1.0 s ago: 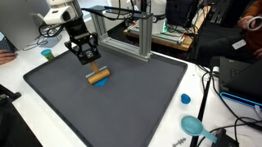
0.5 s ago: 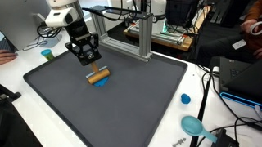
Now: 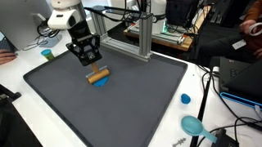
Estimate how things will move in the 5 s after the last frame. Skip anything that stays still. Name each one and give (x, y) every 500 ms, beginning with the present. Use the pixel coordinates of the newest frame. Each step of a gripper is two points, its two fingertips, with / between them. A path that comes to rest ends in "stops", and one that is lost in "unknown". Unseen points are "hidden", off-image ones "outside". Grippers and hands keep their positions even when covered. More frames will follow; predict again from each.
wooden roller: (97, 73) (96, 73) (93, 71) (88, 58) (96, 40) (102, 33) (98, 36) (99, 34) (100, 32) (105, 31) (114, 32)
gripper: (87, 61)/(95, 57) (87, 60)/(95, 57) (83, 58)/(92, 55) (68, 40)/(80, 38) (83, 18)/(93, 14) (89, 11)/(99, 7) (82, 14)/(93, 12) (81, 9)/(91, 11) (90, 9)/(97, 12) (95, 14)/(102, 16) (105, 13)/(112, 14)

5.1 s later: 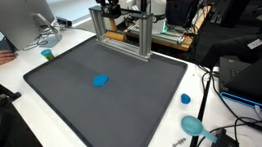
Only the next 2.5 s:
wooden roller: (115, 32) (122, 31) (128, 30) (131, 29) stops
gripper: (106, 13)/(113, 14) (115, 8)/(123, 9) (122, 9)/(129, 10) (125, 9)/(131, 11) (127, 9)/(133, 10) (125, 6)/(136, 8)

